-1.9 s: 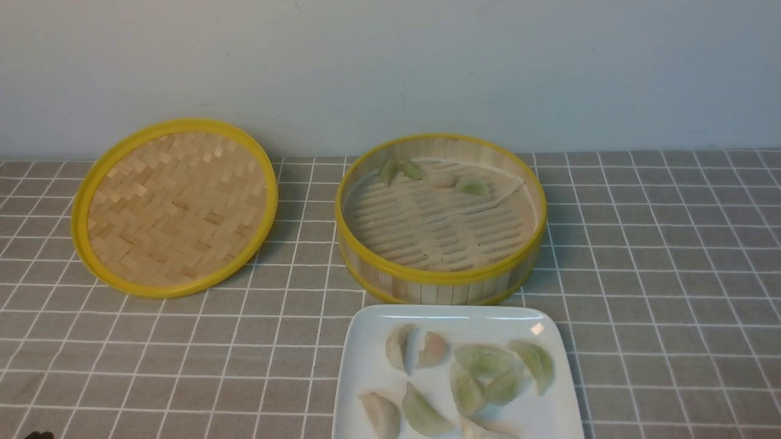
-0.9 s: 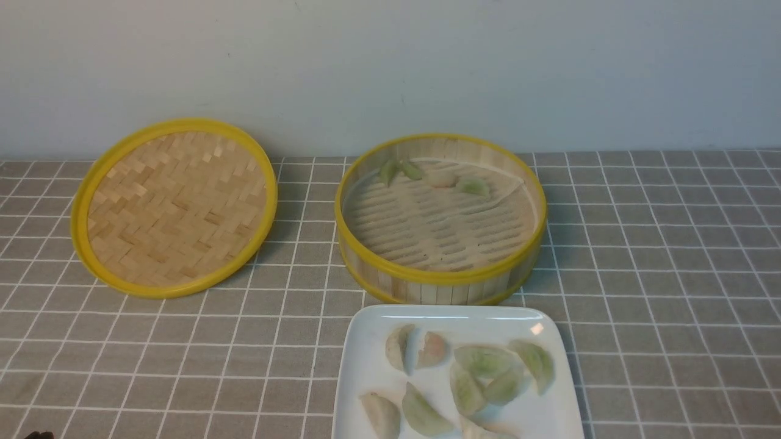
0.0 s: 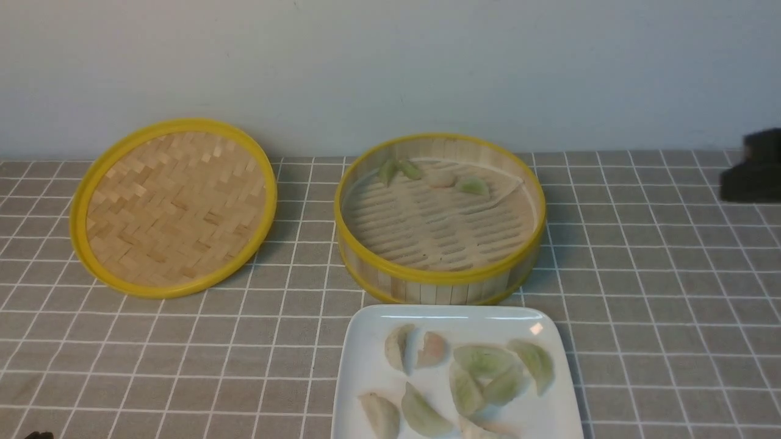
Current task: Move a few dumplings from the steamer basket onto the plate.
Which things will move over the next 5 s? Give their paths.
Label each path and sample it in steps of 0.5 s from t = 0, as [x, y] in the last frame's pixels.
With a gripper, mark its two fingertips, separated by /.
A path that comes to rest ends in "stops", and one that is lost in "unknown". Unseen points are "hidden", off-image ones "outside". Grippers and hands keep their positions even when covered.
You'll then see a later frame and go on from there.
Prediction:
green dumpling: [473, 187] [473, 187] [473, 187] [472, 187] [469, 155] [469, 256] [441, 365] [424, 381] stops
robot's left gripper: outside outside outside outside outside outside outside outside outside [30, 394]/[30, 394] outside
robot's right gripper: [739, 192]/[740, 192] [509, 143]/[510, 143] [476, 166]/[481, 165] [463, 196]/[495, 186] [473, 160]/[479, 158] [486, 226]/[493, 224] [477, 385]/[488, 378] [465, 336]/[483, 325] [619, 79]/[619, 79] outside outside

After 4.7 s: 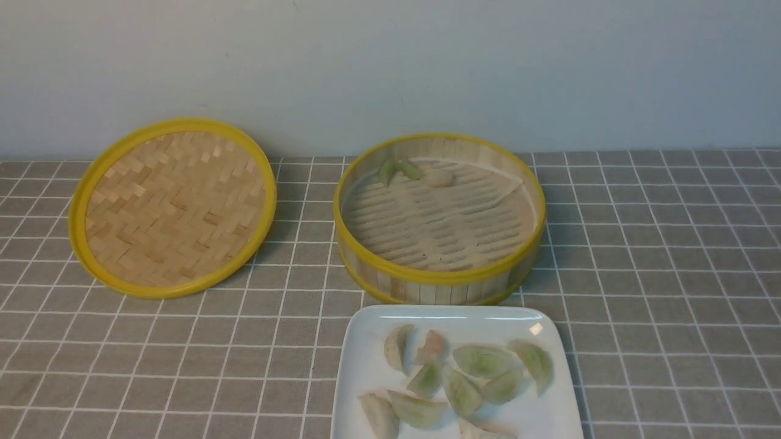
green dumpling: [411, 169] [411, 169] [411, 169] [411, 169] [411, 169] hidden hidden hidden [426, 174] stops
robot's left gripper: outside [95, 154]/[95, 154] [275, 135]/[275, 135] [373, 121]/[373, 121] [382, 158]/[383, 158] [381, 169]/[398, 181] [385, 168]/[398, 178] [383, 170]/[383, 170] [393, 146]/[394, 147] [389, 155]/[407, 172] [396, 166]/[408, 178]

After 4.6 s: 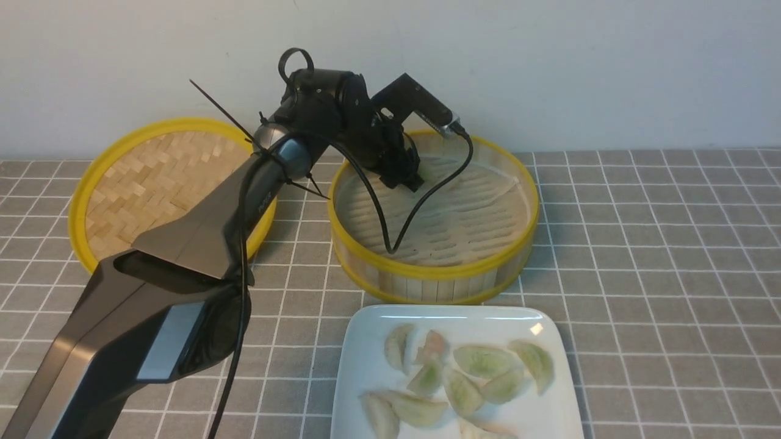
green dumpling: hidden hidden hidden hidden hidden [438, 392] [440, 431] stops
robot's left gripper: [390, 158]/[409, 176] [401, 170]/[408, 176] [385, 145]/[393, 152] [379, 54]/[391, 59] [381, 273]/[393, 281] [431, 382]/[444, 392] [441, 349]/[469, 371] [432, 231]/[432, 231] [274, 218]/[274, 218] [206, 318]/[206, 318] [197, 291]/[197, 291]

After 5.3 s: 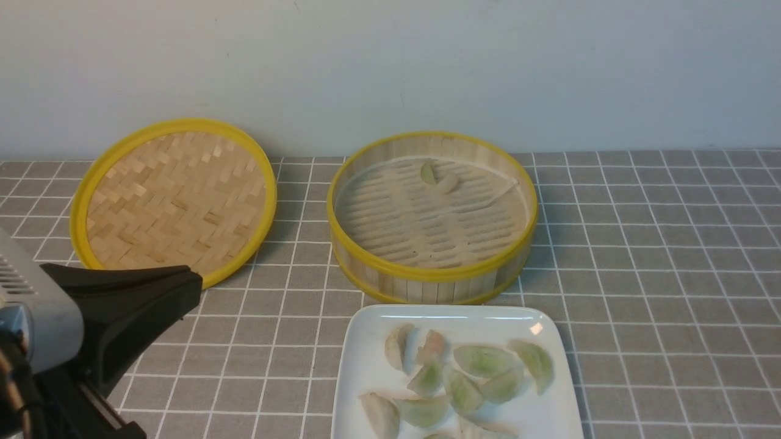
robot's left gripper: [197, 290]/[197, 290] [87, 289]/[87, 289] outside stops

